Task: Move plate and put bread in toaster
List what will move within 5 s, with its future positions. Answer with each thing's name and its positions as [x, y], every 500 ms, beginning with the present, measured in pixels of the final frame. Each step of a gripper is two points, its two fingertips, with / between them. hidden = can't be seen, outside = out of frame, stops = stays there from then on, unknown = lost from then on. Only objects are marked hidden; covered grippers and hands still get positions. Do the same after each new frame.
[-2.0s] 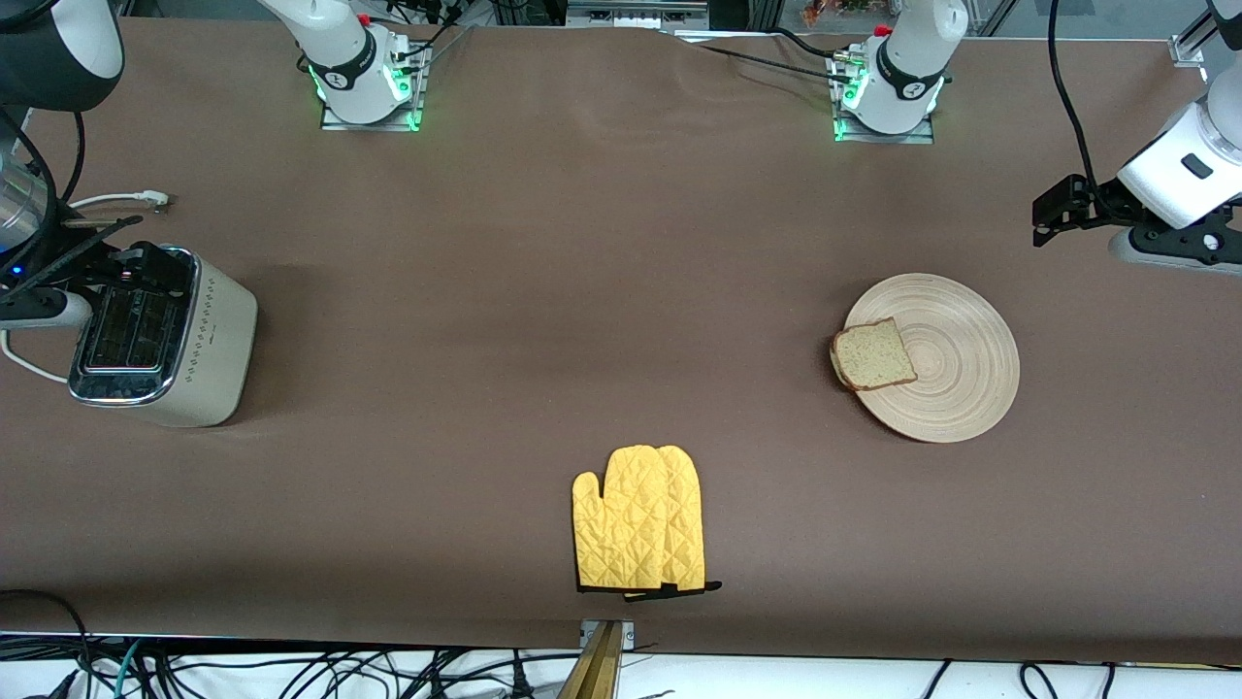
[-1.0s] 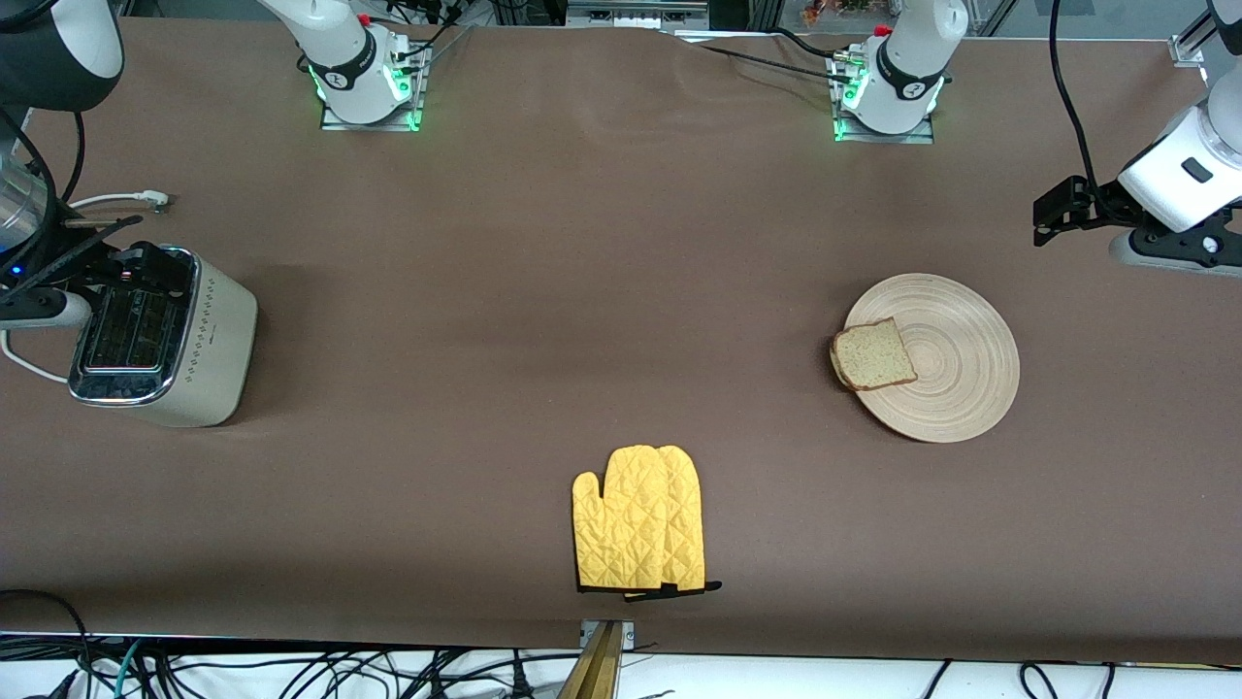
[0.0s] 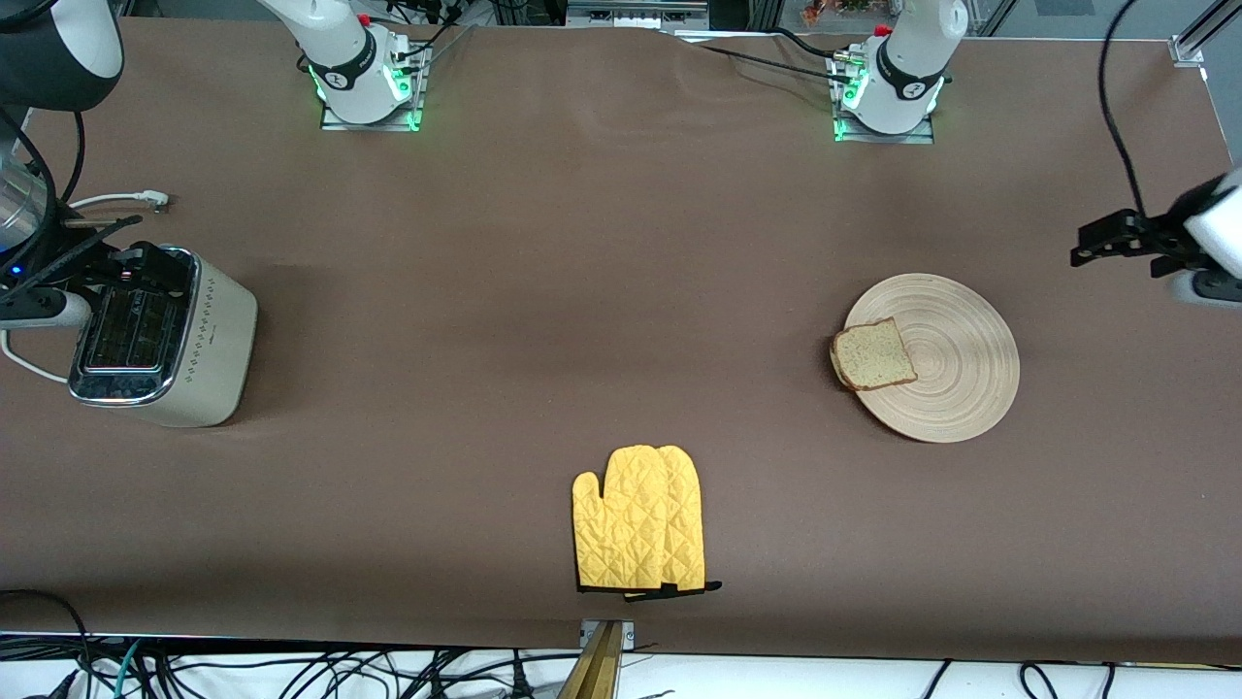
round wooden plate: [931, 357] [931, 357] [931, 357] [931, 357] [931, 357] [931, 357] [931, 356] [895, 353] [839, 350] [782, 347] [726, 344]
slice of bread: [873, 355] [873, 355] [873, 355] [873, 355] [873, 355] [873, 354] [870, 348] [834, 340] [779, 331] [724, 322] [670, 321]
robot's left gripper: [1075, 259]/[1149, 268] [1133, 282]/[1170, 299] [1109, 289]/[1112, 316] [1068, 305]/[1059, 328] [1036, 329]/[1026, 345] [1003, 346]/[1000, 357] [993, 350]/[993, 351] [984, 346]/[984, 347] [940, 356]/[939, 357] [851, 362]/[851, 364] [752, 362]/[753, 364]

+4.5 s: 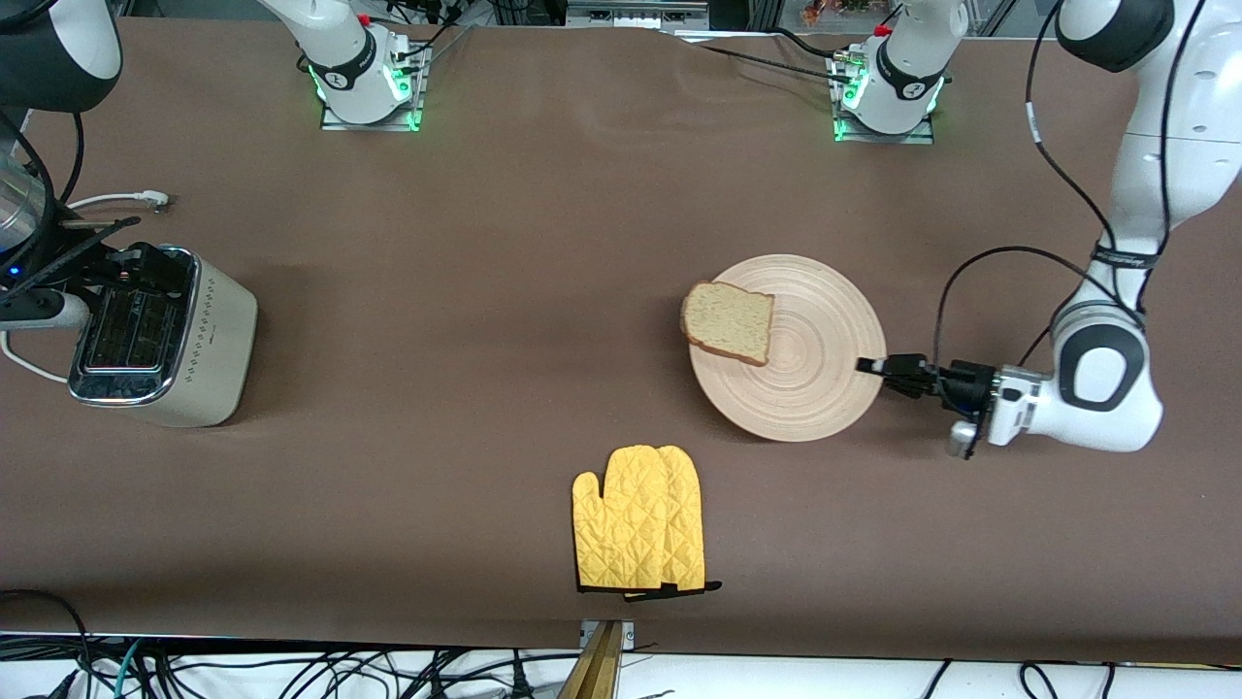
round wooden plate: [786, 348] [730, 344] [674, 341] [650, 340] stops
slice of bread: [728, 322] [674, 321] [620, 321] [599, 320] stops
robot's left gripper: [857, 362]/[858, 364] [758, 363]/[759, 365] [713, 352]/[715, 353] [716, 348]/[721, 354] [757, 354]/[773, 374] [843, 363]/[867, 393] [916, 350]/[964, 381] [974, 311]/[1045, 336] [1039, 267]/[1119, 279] [1032, 253]/[1112, 265] [1027, 254]/[1107, 267]
robot's right gripper: [102, 305]/[181, 303] [107, 308]/[186, 305] [119, 312]/[197, 308] [138, 316]/[215, 311] [154, 316]/[230, 309] [248, 312]/[312, 300] [369, 326]/[416, 318] [455, 317]/[495, 314] [519, 317]/[556, 313] [525, 321]/[559, 315] [543, 315]/[577, 309]

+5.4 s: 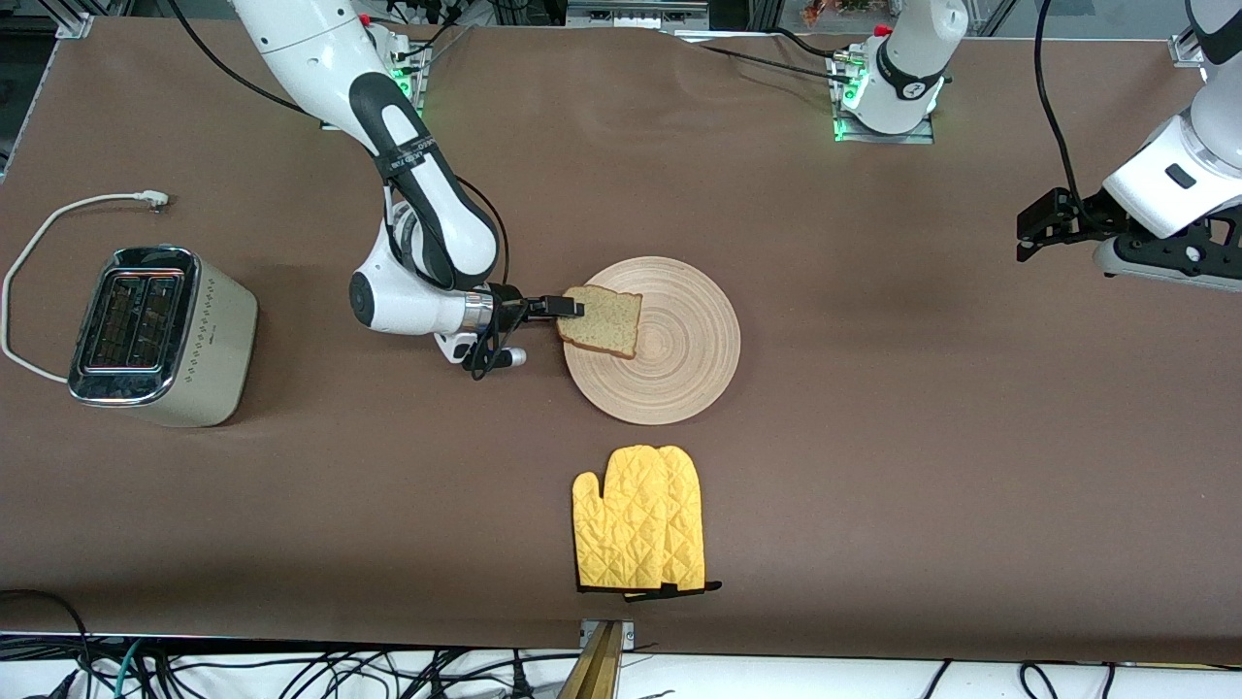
robot's right gripper: [548, 314]/[580, 309] [550, 313]/[582, 308] [555, 313]/[587, 308] [567, 313]/[592, 308] [579, 317]/[585, 315] [576, 319]/[582, 318] [567, 326]/[575, 325] [559, 337]/[577, 334] [563, 341]/[577, 338] [553, 353]/[575, 348] [557, 353]/[573, 349]

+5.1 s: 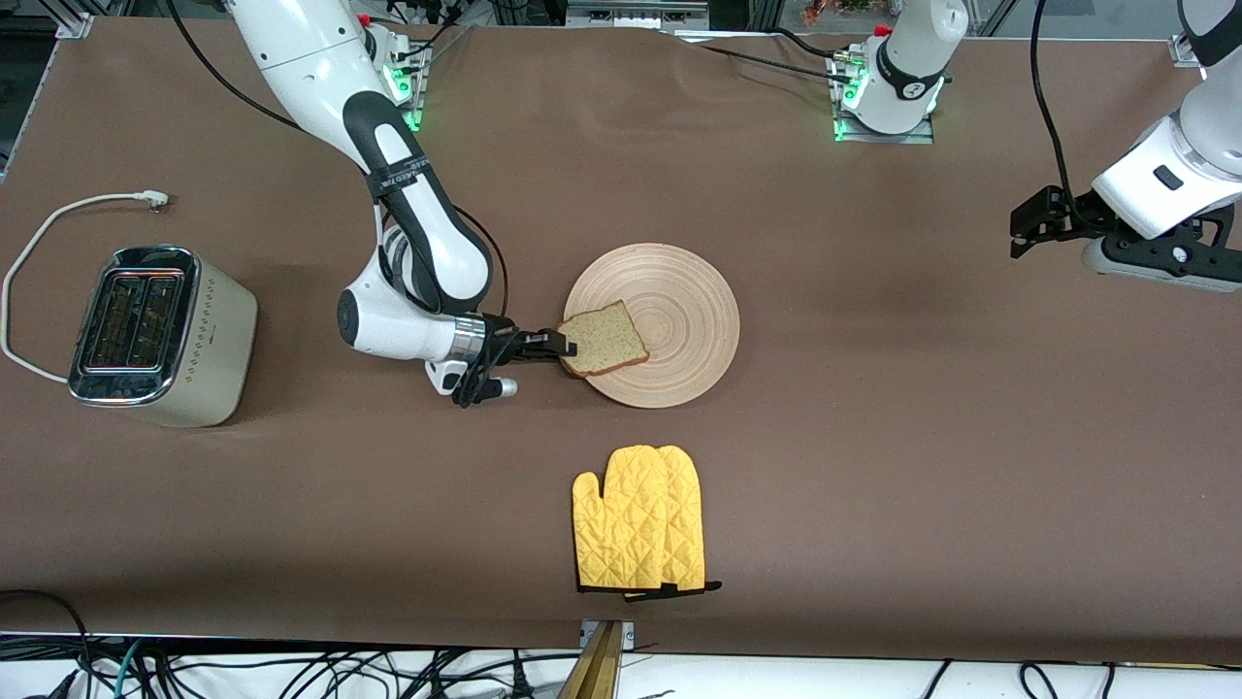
slice of bread: [602, 340] [603, 343] [592, 346] [526, 346] [442, 338] [286, 303] [131, 267] [50, 273] [54, 310] [59, 320] [69, 327]
robot's right gripper: [558, 353]/[573, 349] [566, 352]/[568, 351] [562, 359]/[565, 358] [531, 348]/[533, 347] [418, 358]/[421, 357] [273, 323]/[277, 323] [83, 259]/[88, 260] outside outside/[4, 300] outside/[4, 321] [20, 329]/[25, 330]

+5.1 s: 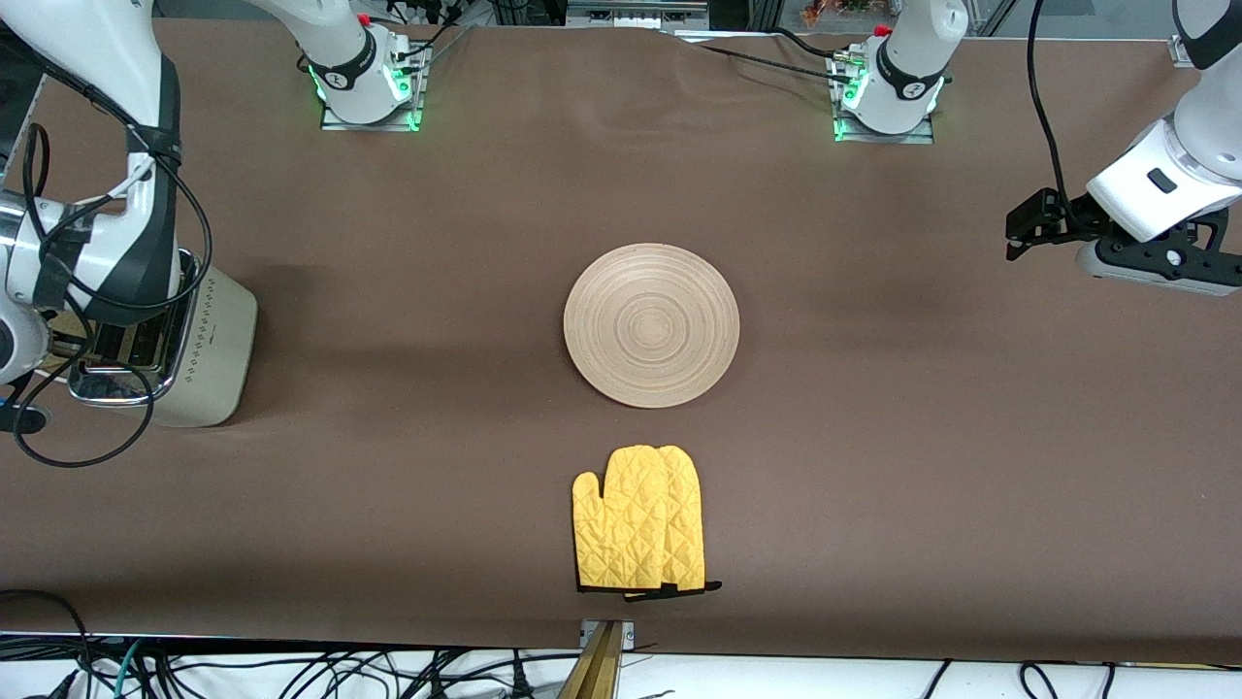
slice of bread: [70, 328] [92, 332] [88, 330] [78, 327] [83, 331] [93, 332] [105, 333] [111, 336] hidden [111, 336] hidden
robot's right gripper: [23, 330]/[29, 331] [55, 325]/[60, 326] [47, 313]/[52, 314] [22, 319]/[27, 320] [27, 331]/[32, 332] [41, 335]/[46, 336] [63, 336]/[68, 337] [95, 340]/[99, 341] [70, 345]/[127, 357] [58, 360]/[137, 373] [163, 364]/[235, 367]

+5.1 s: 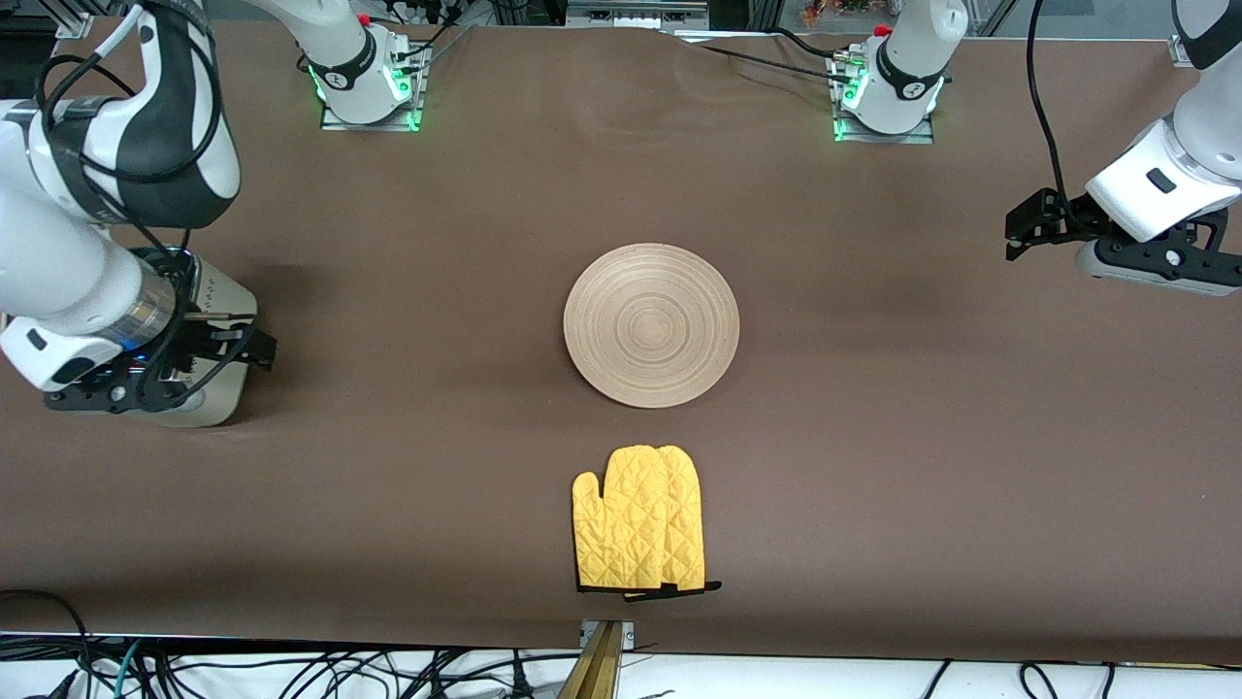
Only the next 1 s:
robot's right gripper: [194, 363]/[266, 363] [190, 343]/[262, 337] [152, 310]/[226, 305]

